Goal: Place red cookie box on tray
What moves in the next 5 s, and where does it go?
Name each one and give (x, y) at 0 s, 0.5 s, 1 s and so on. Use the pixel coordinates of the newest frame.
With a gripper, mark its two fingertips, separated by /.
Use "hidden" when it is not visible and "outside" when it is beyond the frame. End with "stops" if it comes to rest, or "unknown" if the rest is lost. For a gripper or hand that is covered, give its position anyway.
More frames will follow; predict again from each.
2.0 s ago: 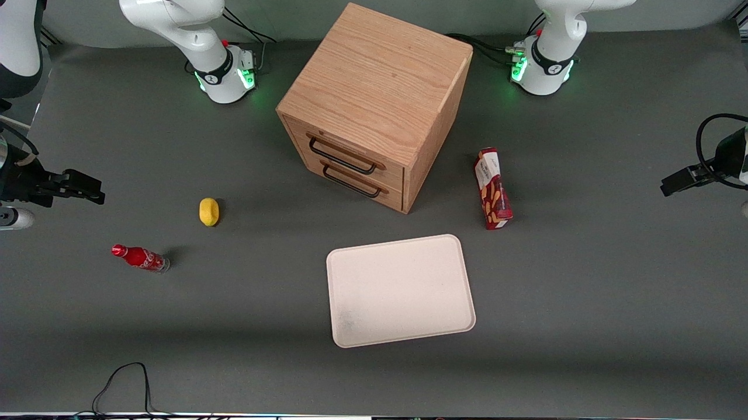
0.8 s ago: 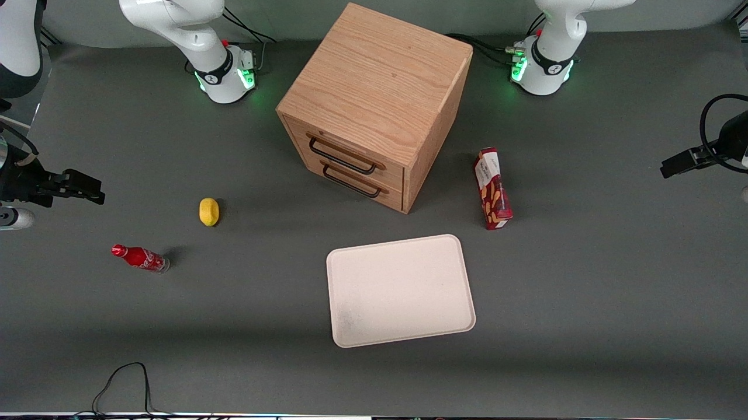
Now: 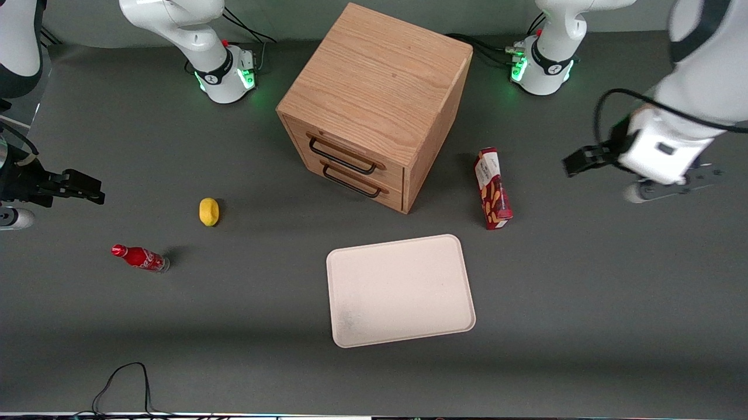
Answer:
red cookie box: (493, 189) (493, 189) (493, 189) (493, 189) (493, 189) (493, 189) (493, 189) (495, 189) (500, 190) (548, 171) (548, 182)
gripper: (571, 172)/(616, 161) (529, 170)/(575, 163) (510, 183)/(550, 181) (497, 197)/(530, 197) (482, 193)/(513, 194) (479, 194)/(509, 196) (483, 194)/(508, 195) (493, 195)/(496, 195) (499, 196)/(501, 196) (547, 184)/(550, 184) (595, 172)/(598, 172)

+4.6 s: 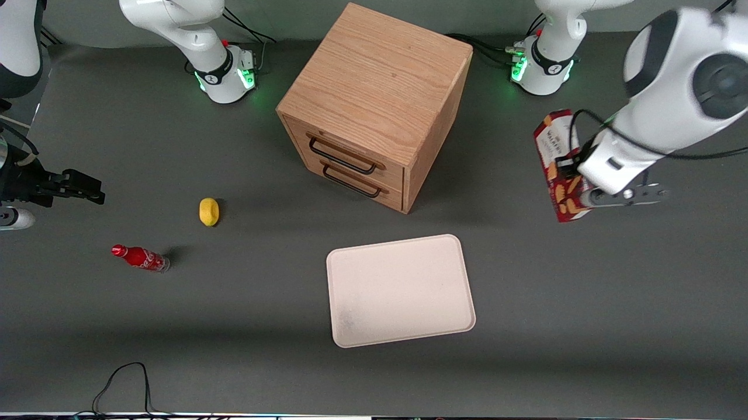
red cookie box: (563, 166) (542, 188) (520, 211) (496, 236) (461, 266) (453, 279) (457, 282) stops
gripper: (567, 176)/(569, 176) (597, 174)/(599, 174) (576, 195)/(578, 195) (495, 250)/(497, 250) (468, 276)/(470, 275) (456, 286)/(458, 286) (460, 290)/(462, 289) (456, 290)/(468, 288) (447, 292)/(480, 287) (485, 281)/(522, 275) (523, 233)/(565, 229)

